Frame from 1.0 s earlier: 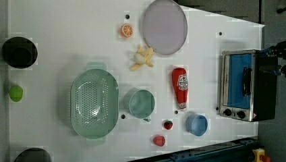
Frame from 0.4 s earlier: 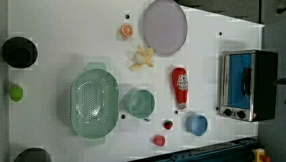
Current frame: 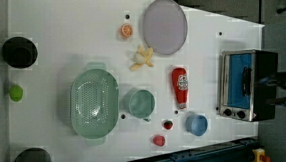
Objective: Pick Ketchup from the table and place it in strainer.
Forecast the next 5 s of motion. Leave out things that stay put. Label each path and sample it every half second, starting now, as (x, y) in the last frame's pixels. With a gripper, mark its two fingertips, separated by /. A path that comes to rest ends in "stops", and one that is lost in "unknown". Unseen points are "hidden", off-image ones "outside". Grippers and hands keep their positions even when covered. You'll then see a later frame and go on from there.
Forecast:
red ketchup bottle: (180, 87) (180, 87) (180, 87) (180, 87) (180, 87) (183, 84) (184, 82) (169, 85) (153, 89) (116, 97) (96, 102)
robot gripper: (254, 84)/(265, 102) (211, 88)/(227, 94) (196, 84)/(213, 86) (183, 86)/(201, 85) (172, 92)/(189, 91) (175, 90)/(189, 89) (175, 88)/(189, 88) (157, 93)/(173, 93) (140, 99)/(157, 99) (106, 104)/(122, 104) (101, 102)/(120, 103)

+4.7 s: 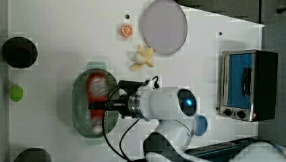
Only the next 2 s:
robot gripper: (89, 106)/(105, 106) (110, 98)/(131, 100) (151, 88)/(171, 95) (208, 76)/(222, 91) (265, 64)/(274, 86)

